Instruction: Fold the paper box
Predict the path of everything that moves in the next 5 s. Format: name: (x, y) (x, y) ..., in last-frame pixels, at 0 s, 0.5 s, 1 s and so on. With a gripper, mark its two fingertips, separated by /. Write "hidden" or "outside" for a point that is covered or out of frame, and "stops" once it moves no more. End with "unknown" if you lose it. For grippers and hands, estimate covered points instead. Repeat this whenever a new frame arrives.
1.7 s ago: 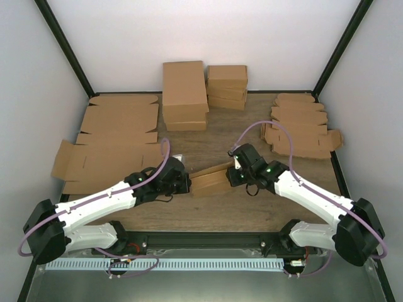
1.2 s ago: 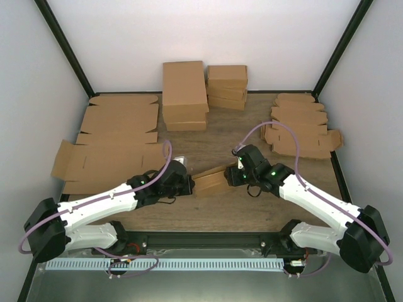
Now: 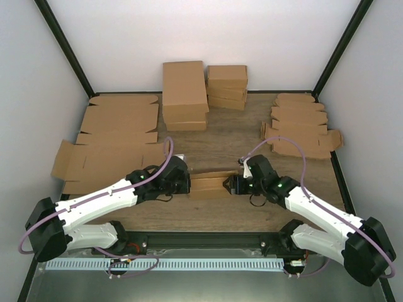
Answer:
small cardboard box: (213, 185) (214, 185) (215, 186) (215, 186) (214, 187) (214, 188) (207, 189) (201, 191) (202, 193) (204, 195) (205, 196)
robot's left gripper: (190, 183)/(190, 182) (190, 185)/(190, 185) (192, 184)/(192, 184) (192, 184)/(192, 184) (192, 187)/(192, 187) (191, 188)/(191, 188) (186, 185)/(187, 185) (178, 182)/(178, 182) (180, 186)/(180, 186) (181, 189)/(181, 189) (182, 192)/(182, 192)
robot's right gripper: (223, 184)/(236, 184) (226, 176)/(243, 176) (234, 174)/(238, 174) (234, 177)/(236, 176) (236, 178)/(237, 178) (234, 178)/(236, 177) (231, 180)/(232, 180) (222, 188)/(223, 188) (224, 190)/(226, 190) (224, 191)/(228, 191) (217, 196)/(230, 194)

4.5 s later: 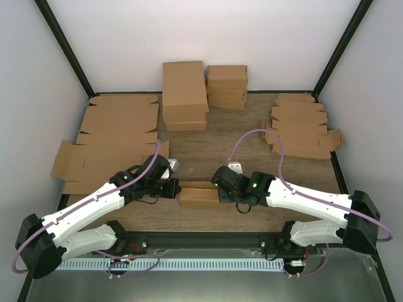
robot's left gripper: (180, 190)/(181, 190) (182, 192)/(182, 192) (181, 193)/(182, 193) (182, 194)/(182, 194) (183, 194)/(183, 194) (183, 193)/(183, 193) (184, 193)/(184, 193) (184, 193)/(184, 193) (184, 194)/(184, 194) (183, 197)/(183, 197) (183, 201)/(183, 201)
robot's right gripper: (224, 191)/(228, 191) (216, 197)/(231, 195) (208, 200)/(229, 196) (216, 192)/(239, 189) (197, 223)/(213, 211) (193, 215)/(204, 200) (198, 206)/(205, 195) (197, 202)/(202, 194) stops

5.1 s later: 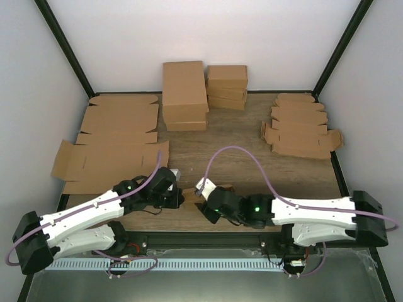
robot's left gripper: (183, 200)/(184, 200) (180, 198)/(184, 198) (179, 197)/(188, 197) (182, 195)/(185, 195) (183, 193)/(186, 193) (181, 190)/(184, 190) (181, 189)/(184, 190) (181, 189)/(183, 190) (176, 188)/(188, 189) (179, 189)/(190, 190) (181, 191)/(191, 192)
robot's right gripper: (196, 204)/(204, 194) (214, 198)/(227, 192) (226, 198)/(240, 195) (231, 196)/(237, 195) (231, 194)/(234, 193) (229, 189)/(238, 188) (227, 188)/(236, 186) (228, 186)/(234, 184) (227, 183)/(228, 183) (228, 189)/(228, 189) (228, 191)/(229, 191)

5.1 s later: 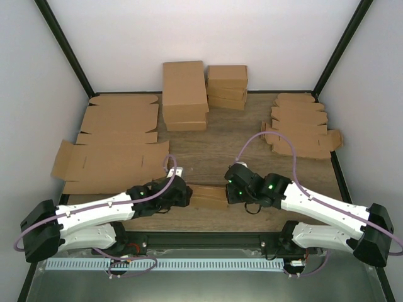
robot's left gripper: (181, 191)/(192, 192) (182, 191)/(193, 191) (182, 191)/(192, 192) (182, 190)/(192, 191) (183, 190)/(192, 191) (183, 190)/(192, 191) (183, 190)/(193, 191) (183, 190)/(192, 191) (179, 192)/(193, 193) (178, 188)/(188, 189) (182, 172)/(182, 172)
robot's right gripper: (229, 192)/(230, 192) (229, 193)/(230, 193) (228, 193)/(229, 193) (227, 194)/(228, 194) (229, 195)/(230, 195) (230, 195)/(231, 195) (231, 195)/(231, 195) (229, 197)/(229, 197) (223, 200)/(230, 200) (220, 203)/(232, 201) (214, 185)/(214, 185)

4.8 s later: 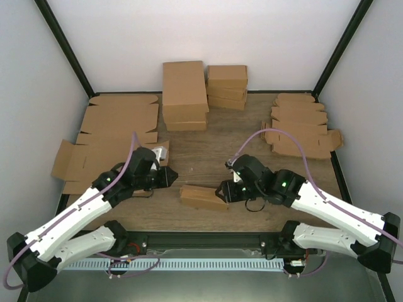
robot's left gripper: (177, 175)/(178, 175) (187, 178)/(187, 178) (188, 186)/(188, 186) (187, 192)/(187, 192) (187, 192)/(187, 192) (186, 194)/(186, 194) (185, 183)/(185, 183) (184, 191)/(184, 191) (184, 187)/(185, 186) (184, 194)/(184, 194) (183, 191)/(183, 191)
robot's right gripper: (216, 193)/(224, 192) (220, 186)/(220, 186) (219, 194)/(219, 194) (220, 201)/(220, 201) (215, 188)/(215, 188) (216, 198)/(216, 198) (220, 185)/(220, 185) (224, 194)/(224, 194) (224, 190)/(224, 190) (224, 199)/(224, 199) (224, 193)/(224, 193)

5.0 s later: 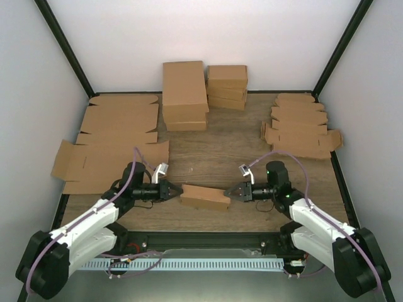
small cardboard box: (205, 198) (205, 197) (205, 197) (205, 197) (206, 196) (205, 194) (204, 191) (201, 179) (199, 168) (203, 167) (205, 166)
robot's left gripper: (183, 191)/(183, 191) (181, 192)/(184, 191) (171, 194)/(182, 182) (177, 206)/(185, 184) (182, 205)/(189, 181) (184, 202)/(190, 182) (184, 197)/(188, 183) (174, 184)/(173, 171) (177, 173)/(176, 161) (180, 170)/(179, 158) (183, 168)/(182, 156)
robot's right gripper: (224, 194)/(224, 194) (225, 194)/(226, 194) (225, 186)/(236, 188) (227, 184)/(239, 185) (228, 184)/(240, 184) (228, 185)/(240, 185) (228, 186)/(240, 186) (238, 166)/(245, 181) (236, 163)/(237, 186) (234, 159)/(233, 181) (228, 161)/(228, 178)

